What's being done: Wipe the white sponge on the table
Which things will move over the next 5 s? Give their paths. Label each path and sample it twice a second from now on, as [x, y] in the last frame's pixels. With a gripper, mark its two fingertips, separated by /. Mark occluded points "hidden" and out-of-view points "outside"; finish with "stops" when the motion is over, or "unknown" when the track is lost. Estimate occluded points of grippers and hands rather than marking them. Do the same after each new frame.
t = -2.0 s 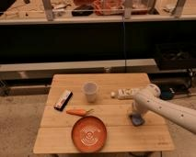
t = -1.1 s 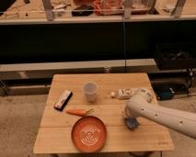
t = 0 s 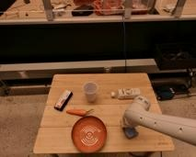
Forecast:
blue-grey sponge: [130, 132] [130, 133] [137, 134] [147, 131] [144, 124] [138, 123] [132, 122] [129, 126] [130, 133] [132, 137] [134, 140]
robot's right gripper: [130, 128]/[122, 129] [130, 128]/[123, 129] [135, 130]/[134, 130] [147, 128]/[144, 127] [143, 120]/[140, 119] [138, 117]/[135, 117] [130, 118]/[128, 118] [126, 122]/[124, 122] [127, 128]/[125, 128] [132, 136]/[128, 136] [134, 136]/[129, 136]

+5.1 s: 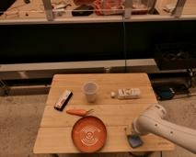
blue-grey sponge: [135, 141] [139, 134] [143, 128] [147, 121] [141, 124] [135, 126] [130, 129] [132, 135] [136, 138] [141, 139] [146, 141]
robot's right gripper: [134, 136]/[130, 136] [148, 134]/[144, 133] [152, 125]/[148, 124] [146, 118]/[142, 117] [137, 117]/[133, 117] [129, 119]/[125, 119] [128, 125]/[124, 126] [130, 130]/[126, 131] [134, 137]/[129, 138] [137, 138]/[135, 138] [144, 136]/[141, 136]

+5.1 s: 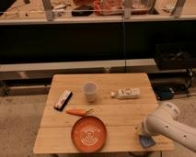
blue-grey sponge: [147, 141] [143, 132] [140, 124] [137, 119] [133, 121] [130, 126] [131, 135] [135, 140] [141, 143] [147, 140] [148, 134]
robot's right gripper: [144, 135]/[141, 135] [140, 125]/[137, 125] [138, 119]/[135, 119] [134, 116]/[132, 116] [130, 116]/[129, 116] [127, 122]/[126, 122] [128, 131]/[126, 131] [131, 137]/[130, 137] [137, 138]/[136, 138] [145, 136]/[143, 136] [146, 127]/[145, 127]

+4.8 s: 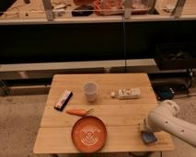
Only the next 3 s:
blue-grey sponge: [149, 137] [146, 128] [143, 119] [137, 118] [131, 126] [129, 133] [131, 140]
robot's right gripper: [146, 131]/[145, 131] [146, 123]/[145, 123] [140, 115]/[139, 115] [133, 115]/[132, 115] [128, 122]/[127, 123] [126, 129]/[125, 130] [129, 136]/[128, 136]

